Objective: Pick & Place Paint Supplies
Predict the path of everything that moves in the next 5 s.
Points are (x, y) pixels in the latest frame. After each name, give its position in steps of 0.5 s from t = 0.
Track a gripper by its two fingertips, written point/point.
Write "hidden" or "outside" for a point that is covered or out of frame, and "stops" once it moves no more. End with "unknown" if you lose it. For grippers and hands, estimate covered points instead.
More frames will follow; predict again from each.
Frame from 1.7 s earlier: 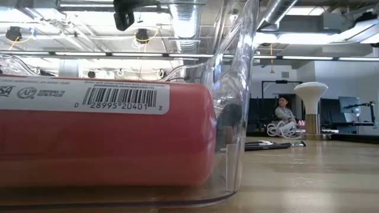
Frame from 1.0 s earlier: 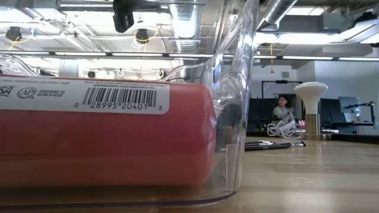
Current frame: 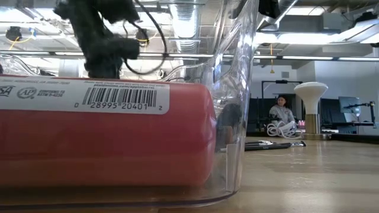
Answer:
robot's left gripper: (119, 105)/(122, 103) (138, 103)/(142, 102) (127, 84)/(134, 82) (122, 113)/(129, 112) (133, 122)/(143, 122) (129, 126)/(140, 127) (130, 129)/(140, 129) (131, 134)/(139, 134) (134, 133)/(141, 133) (132, 132)/(136, 132) (147, 48)/(150, 42)
robot's right gripper: outside/(233, 18) outside/(233, 15) outside outside outside outside outside outside outside outside outside

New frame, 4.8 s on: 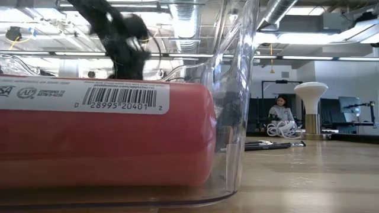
robot's left gripper: (141, 96)/(145, 95) outside outside outside outside outside outside outside outside outside outside

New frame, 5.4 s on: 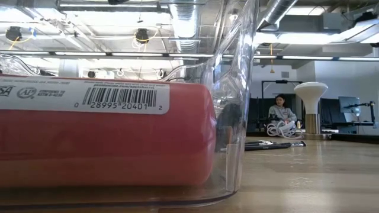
black paint container: hidden hidden hidden hidden hidden hidden hidden hidden (10, 34) (8, 37) (1, 39)
robot's left gripper: outside outside outside outside outside outside outside outside (8, 5)/outside (2, 15)/outside outside

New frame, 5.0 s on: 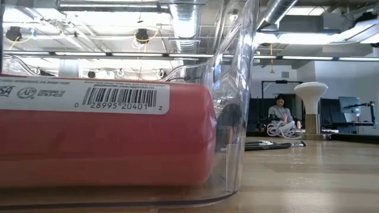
robot's left gripper: outside outside outside outside outside outside outside outside outside (78, 14)/outside (133, 16)/(144, 5)

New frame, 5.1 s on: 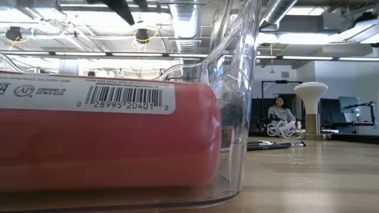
robot's left gripper: (136, 23)/(146, 14) (145, 74)/(151, 68) (146, 93)/(152, 82) (125, 116)/(129, 111) (103, 138)/(106, 135) (116, 127)/(116, 125) (129, 141)/(130, 139) (134, 137)/(136, 136) (131, 139)/(134, 139) (124, 144)/(127, 144) (128, 141)/(130, 141)

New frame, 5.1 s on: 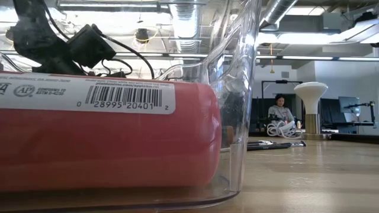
small dark paint bottle: hidden hidden hidden hidden hidden (114, 77) (99, 56) (76, 22) (45, 18) (33, 30) (6, 50)
robot's left gripper: (129, 141)/(131, 140) (131, 140)/(132, 138) (132, 143)/(133, 142) (132, 141)/(133, 140) (116, 128)/(117, 127) (103, 90)/(102, 89) (82, 57)/(80, 56) (56, 9)/(53, 6) outside outside outside

